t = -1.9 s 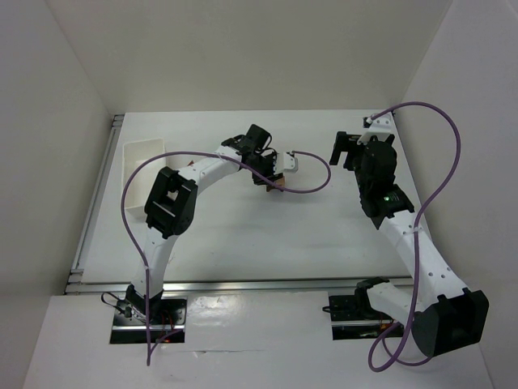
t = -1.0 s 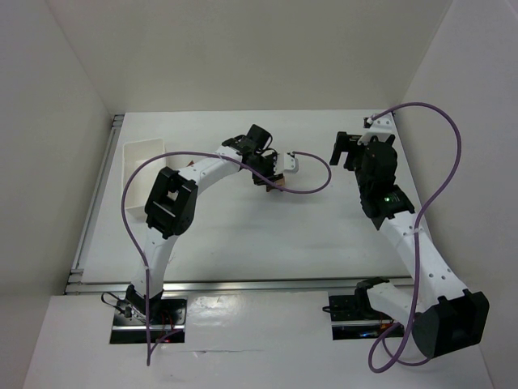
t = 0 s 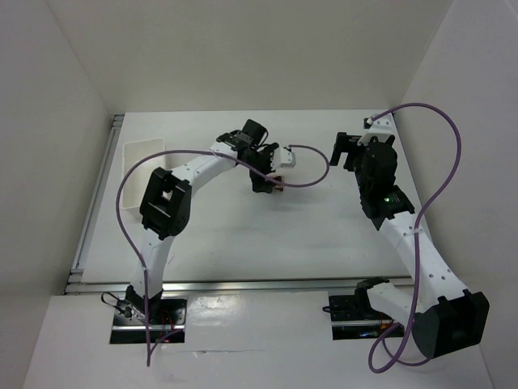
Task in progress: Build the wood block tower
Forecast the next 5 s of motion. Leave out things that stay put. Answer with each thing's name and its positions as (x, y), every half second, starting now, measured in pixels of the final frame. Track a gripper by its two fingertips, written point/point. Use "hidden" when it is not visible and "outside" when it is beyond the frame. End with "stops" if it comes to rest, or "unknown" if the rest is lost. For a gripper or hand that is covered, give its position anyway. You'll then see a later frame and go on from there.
robot's left gripper: (270, 169)/(271, 191) (243, 158)/(243, 158) (233, 167)/(233, 167) (253, 183)/(253, 183) (260, 180)/(260, 180) (263, 183)/(263, 183) (264, 182)/(264, 182) (263, 184)/(263, 184) stops
robot's right gripper: (336, 144)/(367, 146) (340, 145)/(362, 147) (319, 165)/(324, 165) (302, 180)/(306, 180) (292, 184)/(296, 183) (289, 183)/(293, 182) (284, 184)/(288, 184) (284, 183)/(288, 182) (284, 182)/(288, 181) (283, 180)/(287, 179) (287, 180)/(291, 179)

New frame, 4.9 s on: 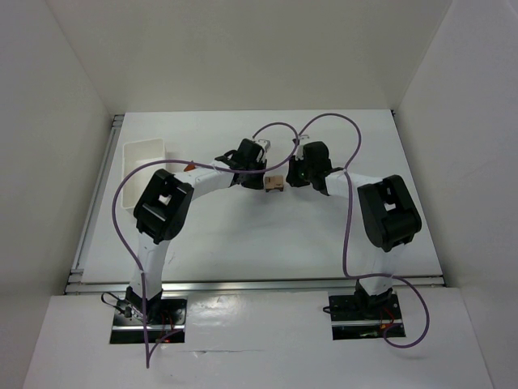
striped rectangular wooden block: hidden hidden hidden (185, 190) (185, 190) hidden hidden hidden hidden (206, 168) (233, 167)
robot's left gripper: (263, 187)/(263, 187) (265, 186)/(265, 186) (259, 185)/(259, 185) (189, 152)/(218, 150) (156, 200)/(185, 189) (151, 206)/(179, 192) (155, 207)/(183, 195) (155, 207)/(184, 195) (155, 207)/(184, 195) (155, 206)/(184, 196) (161, 195)/(190, 188)
robot's right gripper: (286, 180)/(290, 179) (292, 176)/(296, 175) (294, 171)/(300, 170) (273, 156)/(293, 147) (198, 200)/(209, 181) (183, 200)/(193, 186) (177, 195)/(185, 185) (176, 193)/(183, 184) (179, 194)/(184, 187) (188, 197)/(190, 188) (261, 154)/(262, 145)

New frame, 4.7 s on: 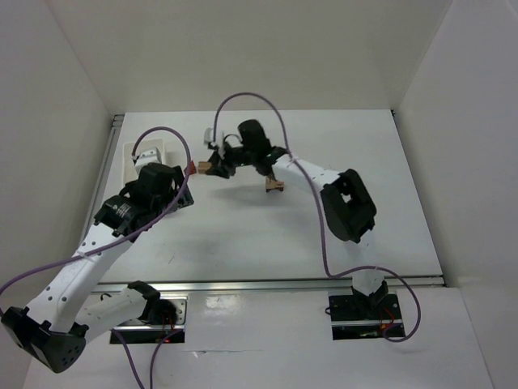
striped rectangular wooden block: (206, 168) (249, 167) (274, 169) (273, 171) (274, 174) stops
robot's left gripper: (158, 203)/(187, 194) (163, 192)/(192, 184) (168, 194)/(197, 188) stops
robot's right gripper: (206, 174)/(207, 165) (273, 164)/(273, 155) (273, 180)/(273, 171) (271, 178)/(271, 170) (272, 182)/(272, 175) (272, 182)/(272, 174) (272, 182)/(273, 174) (274, 184)/(274, 173) (274, 185)/(275, 172) (277, 185)/(278, 171) (279, 185)/(281, 171)

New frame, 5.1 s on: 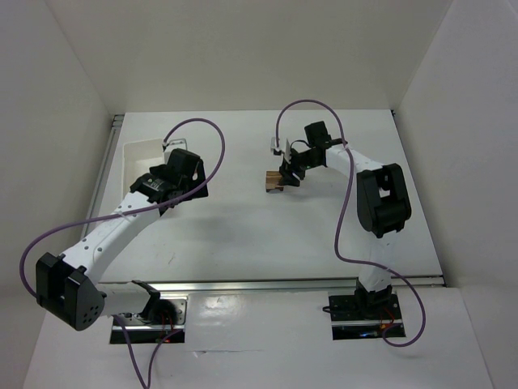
orange triangular block: hidden hidden hidden (190, 169) (193, 168) (202, 161) (204, 160) hidden hidden (212, 160) (219, 155)
robot's left gripper: (170, 193)/(199, 188) (175, 185)/(204, 183) (183, 167)/(206, 175) (187, 157)/(201, 168) (188, 171)/(192, 175) (195, 173)/(198, 176) (190, 148)/(204, 162) (198, 154)/(207, 165) (203, 158)/(208, 164) (211, 164)/(215, 169) (215, 153)/(218, 155)
robot's right gripper: (279, 184)/(281, 170) (279, 182)/(281, 166) (288, 177)/(291, 156) (289, 176)/(293, 156) (290, 177)/(295, 157) (290, 182)/(296, 162) (291, 181)/(297, 161) (292, 181)/(298, 161) (293, 181)/(300, 162) (292, 176)/(301, 158) (281, 169)/(293, 155)

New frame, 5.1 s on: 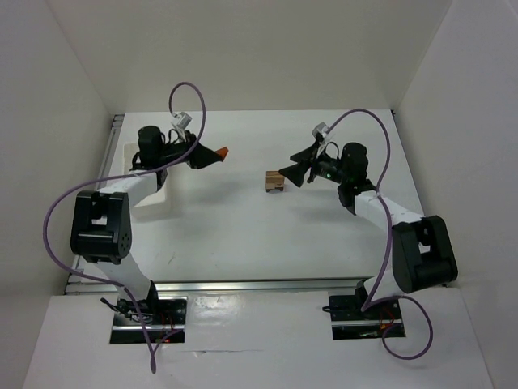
orange triangular block: (220, 154) (246, 155) (253, 157) (259, 157) (260, 156) (260, 156) (262, 157) (264, 154) (264, 159) (267, 162) (268, 162)
robot's left gripper: (219, 154)/(222, 157) (250, 153)/(253, 157) (255, 158)/(257, 160) (259, 159)/(261, 162) (260, 159)/(262, 162) (259, 159)/(262, 162) (261, 161)/(263, 163) (263, 156)/(266, 160) (261, 158)/(265, 165) (265, 163)/(267, 170) (266, 162)/(268, 169)
robot's right gripper: (279, 169)/(290, 157) (264, 162)/(271, 153) (264, 160)/(268, 154) (261, 163)/(264, 159) (261, 163)/(262, 161) (262, 163)/(263, 161) (263, 161)/(263, 158) (264, 158)/(264, 156) (265, 163)/(265, 159) (268, 167)/(267, 163) (270, 167)/(268, 162)

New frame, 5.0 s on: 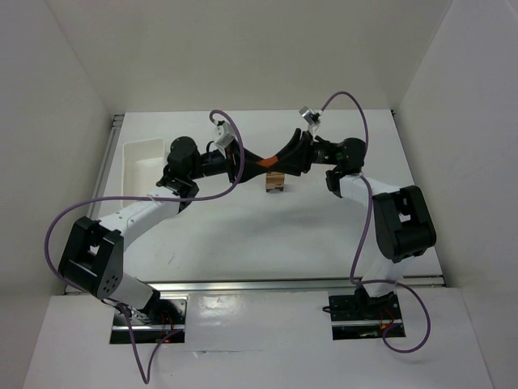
orange triangular block: (268, 162) (270, 159) (271, 151) (269, 160) (270, 162) (269, 172) (264, 164) (265, 165) (264, 163) (264, 160) (264, 156)
robot's left gripper: (266, 162)/(268, 169) (267, 160)/(270, 183) (266, 155)/(269, 180) (269, 162)/(270, 173) (268, 163)/(269, 171) (268, 170)/(271, 177) (264, 167)/(266, 171) (264, 167)/(265, 171) (264, 164)/(266, 169) (264, 162)/(266, 167) (264, 158)/(266, 163)
robot's right gripper: (270, 167)/(268, 161) (274, 161)/(271, 154) (273, 153)/(272, 146) (269, 166)/(269, 158) (269, 167)/(268, 158) (273, 158)/(275, 144) (277, 164)/(278, 148) (276, 169)/(274, 154) (268, 157)/(268, 148) (267, 160)/(266, 151) (268, 165)/(265, 156)

